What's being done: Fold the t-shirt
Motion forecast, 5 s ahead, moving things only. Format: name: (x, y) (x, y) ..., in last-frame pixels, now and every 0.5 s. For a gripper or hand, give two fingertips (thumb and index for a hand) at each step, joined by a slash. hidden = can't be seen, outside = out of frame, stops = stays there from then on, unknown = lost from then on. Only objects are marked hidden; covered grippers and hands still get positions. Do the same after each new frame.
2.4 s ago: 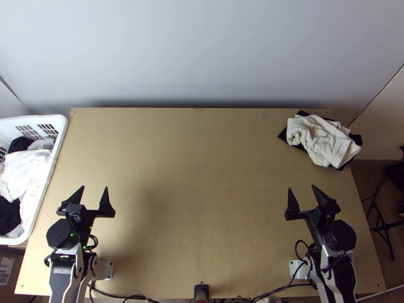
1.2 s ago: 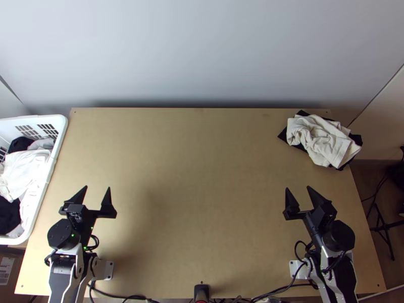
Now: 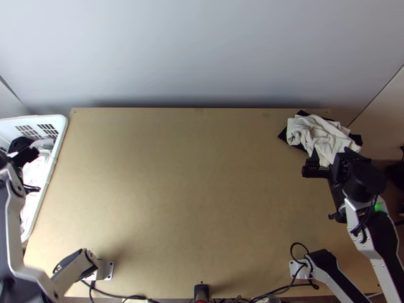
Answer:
black printed t-shirt: (6, 213) (6, 213) (6, 213) (6, 213) (6, 213) (6, 211) (4, 196) (8, 174) (35, 142) (112, 128) (159, 145)
robot's left gripper: (0, 165)/(23, 150) outside outside outside outside outside outside outside outside (84, 55)/(84, 55) (150, 63)/(150, 63)
robot's right gripper: (312, 147)/(345, 147) (308, 161)/(341, 156) (304, 178)/(335, 170) (302, 185)/(331, 176) (301, 186)/(330, 178) (300, 186)/(329, 178) (304, 178)/(334, 170) (315, 170)/(348, 163) (322, 177)/(357, 171) (326, 179)/(361, 174) (326, 182)/(361, 178)

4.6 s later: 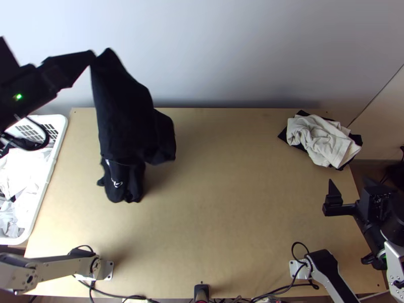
black printed t-shirt: (130, 126) (167, 150) (183, 180) (200, 210) (209, 224) (210, 225) (210, 225) (210, 225) (210, 225) (211, 224) (211, 219)
robot's left gripper: (97, 52)/(97, 52) (169, 79)/(169, 79) (251, 163)/(251, 163) (267, 262)/(267, 262) (243, 215)/(256, 239) (179, 155)/(195, 161) (134, 152)/(152, 151) (129, 172)/(145, 171) (137, 181)/(152, 181) (144, 182)/(150, 182) (147, 169)/(147, 169)
robot's right gripper: (326, 179)/(362, 175) (325, 182)/(360, 178) (323, 180)/(357, 177) (320, 176)/(354, 173) (306, 172)/(336, 166) (258, 150)/(280, 140) (209, 141)/(225, 129) (183, 160)/(196, 148) (176, 164)/(188, 153) (181, 162)/(183, 160) (187, 148)/(187, 148)

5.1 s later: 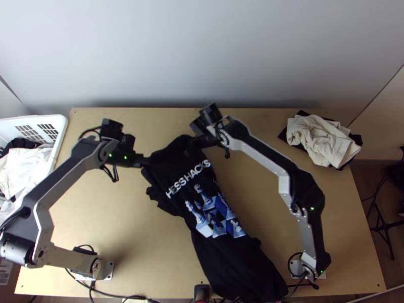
black printed t-shirt: (211, 218) (185, 177) (158, 136) (126, 118) (100, 145) (113, 169) (127, 193) (133, 202) stops
robot's left gripper: (146, 163)/(146, 163) (125, 115)/(125, 115) (68, 51)/(68, 51) outside outside (21, 60)/(21, 60) (54, 134)/(54, 134) (80, 176)/(80, 176) (87, 183)/(87, 183) stops
robot's right gripper: (189, 143)/(189, 143) (196, 114)/(196, 114) (200, 77)/(200, 77) (185, 64)/(186, 64) (158, 87)/(158, 87) (158, 137)/(158, 136) (154, 182)/(154, 182) (152, 207)/(153, 204) (154, 201)/(164, 181) (180, 193)/(189, 176) (179, 195)/(184, 184)

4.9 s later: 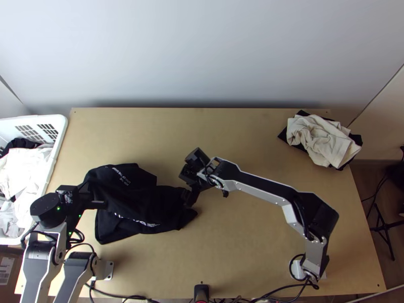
black printed t-shirt: (135, 204) (135, 203) (138, 190) (135, 166) (123, 150) (106, 142) (105, 142) (127, 153) (153, 164) (166, 174) (167, 173)
robot's left gripper: (89, 182)/(89, 182) (88, 179)/(88, 179) (77, 157)/(77, 157) (56, 111)/(56, 111) (17, 71)/(17, 71) outside outside (24, 9)/(24, 9) (152, 63)/(152, 63) (184, 113)/(203, 121) (175, 155)/(192, 167)
robot's right gripper: (180, 197)/(187, 183) (177, 186)/(178, 186) (189, 153)/(189, 153) (211, 122)/(211, 122) (219, 109)/(219, 109) (203, 88)/(203, 88) (160, 104)/(160, 104) (171, 128)/(171, 128) (225, 148)/(225, 148) (249, 166)/(249, 166) (253, 170)/(253, 170)

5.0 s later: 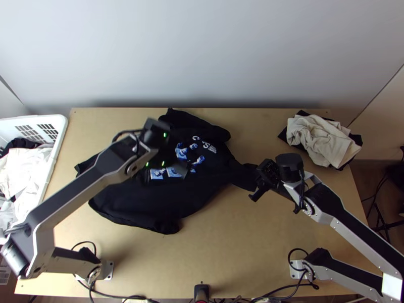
black printed t-shirt: (167, 173) (167, 173) (167, 173) (167, 173) (171, 169) (177, 163) (184, 156) (192, 146) (208, 150) (216, 166) (212, 185)
robot's left gripper: (175, 155)/(192, 167) (165, 213)/(177, 231) (165, 231)/(174, 251) (171, 228)/(180, 247) (174, 229)/(178, 237) (178, 217)/(178, 217) (140, 156)/(140, 156) (78, 110)/(78, 110) outside outside outside
robot's right gripper: (253, 170)/(253, 170) (252, 170)/(252, 170) (251, 170)/(251, 170) (252, 170)/(252, 170) (253, 169)/(253, 169) (257, 162)/(257, 162) (285, 135)/(285, 135) (331, 111)/(331, 111) outside outside outside

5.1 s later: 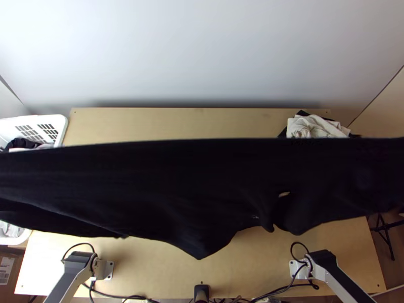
black printed t-shirt: (211, 188) (211, 205) (210, 191) (205, 187) (202, 176) (199, 166) (198, 165) (199, 169) stops
hand on the left: outside outside outside outside outside outside (144, 299)/(137, 294) (147, 300)/(146, 293) outside outside outside
robot's left gripper: outside outside (64, 142)/(64, 142) (109, 130)/(109, 130) (120, 116)/(120, 116) (121, 104)/(121, 104) (127, 103)/(127, 103) (123, 111)/(141, 113) (115, 143)/(133, 147) (120, 197)/(137, 206) (125, 213)/(140, 222)
robot's right gripper: outside outside (343, 122)/(343, 122) (280, 109)/(280, 109) (265, 98)/(265, 98) (257, 91)/(257, 91) (250, 95)/(250, 95) (239, 101)/(257, 93) (247, 111)/(269, 102) (262, 151)/(285, 140) (263, 174)/(285, 162)

